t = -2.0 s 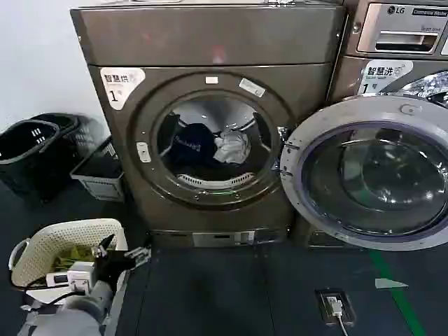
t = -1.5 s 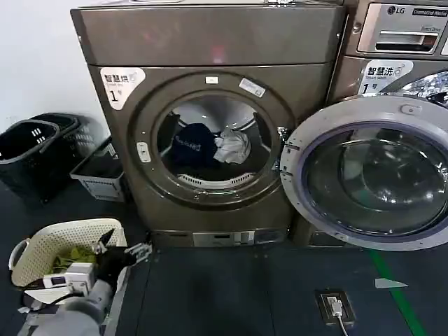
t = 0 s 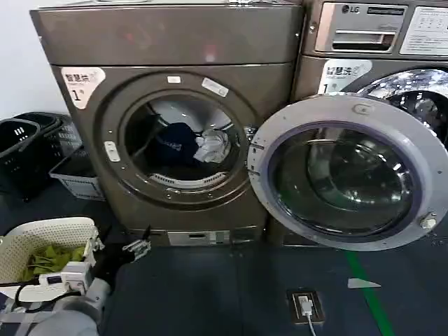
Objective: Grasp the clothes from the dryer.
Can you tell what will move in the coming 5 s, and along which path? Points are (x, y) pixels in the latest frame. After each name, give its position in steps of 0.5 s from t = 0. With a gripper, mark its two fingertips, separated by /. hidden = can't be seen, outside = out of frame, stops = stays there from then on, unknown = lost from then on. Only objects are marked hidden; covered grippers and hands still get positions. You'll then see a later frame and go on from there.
navy blue garment: (174, 145) (165, 145) (164, 147) (163, 149) (163, 152) (161, 157) (159, 162) (157, 167) (153, 175) (151, 186) (149, 199)
black robot gripper: (111, 225)/(150, 226) (113, 225)/(151, 226) (117, 223)/(154, 224) (120, 220)/(156, 223) (122, 218)/(159, 221) (123, 218)/(160, 222) (123, 218)/(161, 222) (124, 218)/(161, 222) (124, 218)/(162, 222) stops

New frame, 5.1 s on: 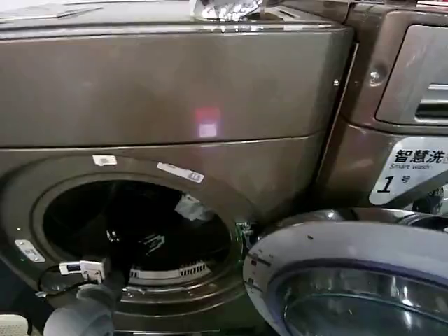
black robot gripper: (127, 217)/(165, 221) (128, 216)/(166, 220) (129, 214)/(167, 219) (133, 212)/(170, 217) (139, 209)/(175, 214) (147, 204)/(180, 209) (155, 199)/(186, 204) (154, 196)/(183, 200) (148, 194)/(175, 198) (146, 194)/(171, 197) (146, 194)/(170, 197)

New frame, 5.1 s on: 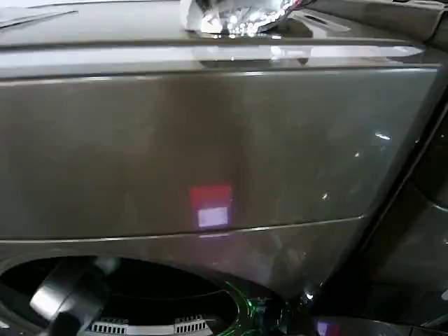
black robot gripper: (146, 194)/(169, 197) (146, 196)/(168, 200) (147, 198)/(169, 201) (148, 200)/(169, 203) (149, 202)/(168, 205) (154, 204)/(164, 205) (157, 204)/(161, 205) (157, 203)/(160, 203) (156, 200)/(159, 200) (154, 197)/(157, 197) (155, 195)/(158, 195)

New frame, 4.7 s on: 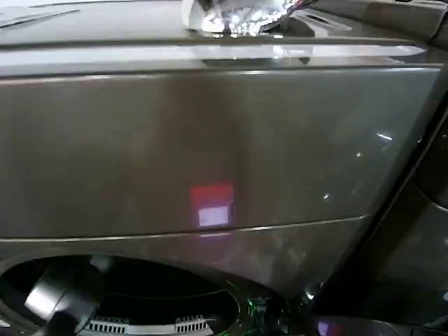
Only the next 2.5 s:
black robot gripper: (153, 195)/(156, 196) (156, 194)/(159, 195) (160, 193)/(163, 194) (164, 194)/(167, 195) stops

